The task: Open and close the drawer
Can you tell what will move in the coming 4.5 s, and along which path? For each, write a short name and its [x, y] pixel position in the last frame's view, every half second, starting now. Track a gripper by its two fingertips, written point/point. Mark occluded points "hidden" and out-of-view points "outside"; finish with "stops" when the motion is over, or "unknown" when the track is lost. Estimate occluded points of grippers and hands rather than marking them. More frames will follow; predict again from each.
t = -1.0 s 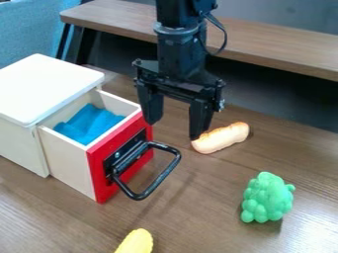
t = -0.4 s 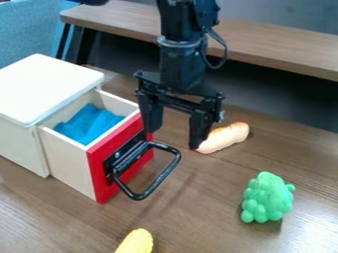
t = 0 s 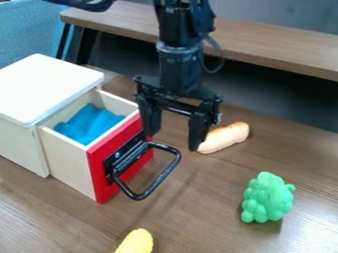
wooden drawer with red front and black handle: [102, 143] [102, 143] [99, 141] [91, 137] [82, 131] [68, 124] [55, 117] stops
black robot gripper: [151, 135]/[193, 151] [137, 146]/[177, 160] [124, 151]/[161, 165] [112, 146]/[147, 160] [103, 138]/[136, 152] [86, 133]/[118, 147] [68, 132]/[100, 146] [71, 134]/[103, 147] [87, 139]/[123, 152] [109, 138]/[146, 151]

